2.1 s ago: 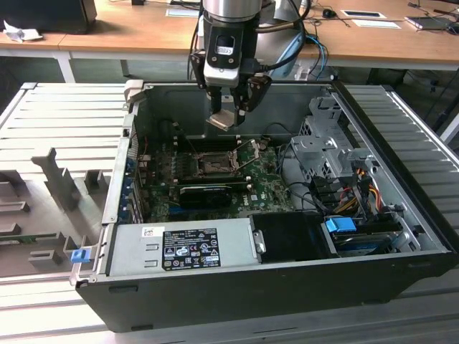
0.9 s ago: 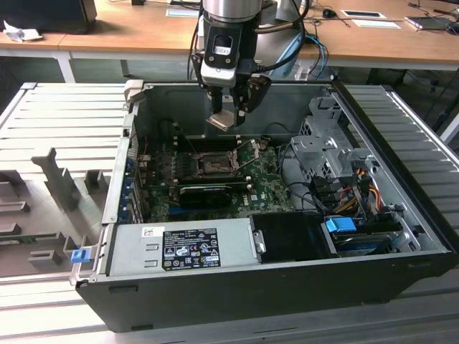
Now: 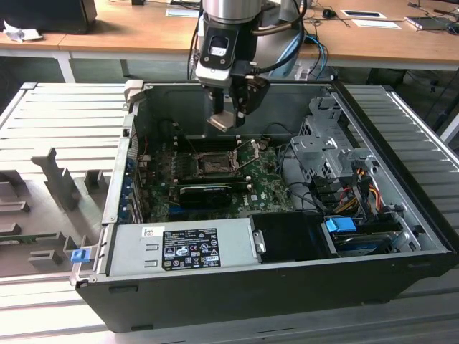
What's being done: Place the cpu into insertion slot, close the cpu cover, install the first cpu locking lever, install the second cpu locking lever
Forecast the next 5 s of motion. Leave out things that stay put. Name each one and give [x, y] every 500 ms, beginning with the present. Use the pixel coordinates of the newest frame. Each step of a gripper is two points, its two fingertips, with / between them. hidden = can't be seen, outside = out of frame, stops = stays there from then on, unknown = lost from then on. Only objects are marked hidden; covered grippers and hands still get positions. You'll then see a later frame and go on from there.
square silver CPU: [224, 120] [224, 121] [224, 123] [224, 125] [224, 128] [224, 134] [224, 140] [224, 147] [223, 148] [222, 150] [220, 153]
gripper: [240, 133]/[222, 122] [240, 135]/[223, 123] [240, 136]/[224, 123] [239, 138]/[224, 125] [239, 143]/[225, 130] [238, 149]/[226, 135] [237, 157]/[228, 141] [235, 164]/[231, 148] [233, 166]/[230, 150] [231, 167]/[228, 152] [229, 169]/[225, 154]

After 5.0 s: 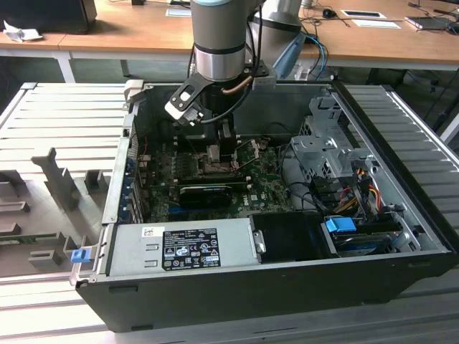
square silver CPU: [220, 153] [219, 154] [217, 156] [216, 158] [216, 160] stops
gripper: [229, 169]/[225, 154] [227, 170]/[224, 155] [225, 172]/[222, 157] [224, 175]/[221, 160] stops

